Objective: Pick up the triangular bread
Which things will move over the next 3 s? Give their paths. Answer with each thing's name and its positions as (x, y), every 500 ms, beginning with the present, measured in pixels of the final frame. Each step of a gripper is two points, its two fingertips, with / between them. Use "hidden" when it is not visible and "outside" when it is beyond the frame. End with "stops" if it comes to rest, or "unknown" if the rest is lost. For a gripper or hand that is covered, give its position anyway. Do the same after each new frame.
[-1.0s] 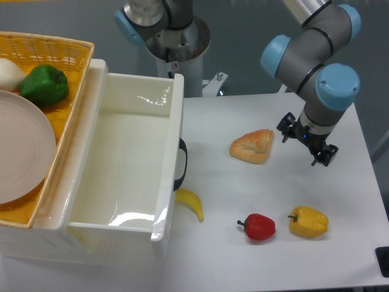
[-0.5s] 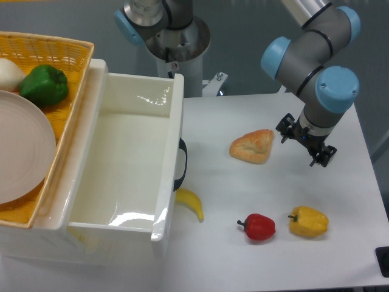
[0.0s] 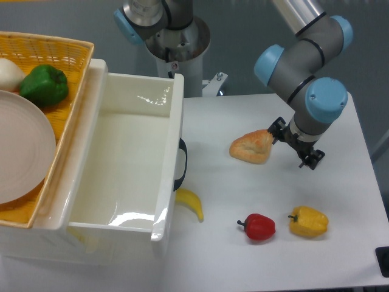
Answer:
triangular bread: (253, 147) (253, 147) (252, 148) (255, 150) (263, 157) (274, 167) (281, 175)
gripper: (302, 164)/(277, 143) (281, 153)/(259, 133) (272, 149)/(252, 130) (262, 143)/(259, 140) (276, 142)/(276, 142) (291, 154)/(291, 154) (293, 169)/(293, 169)

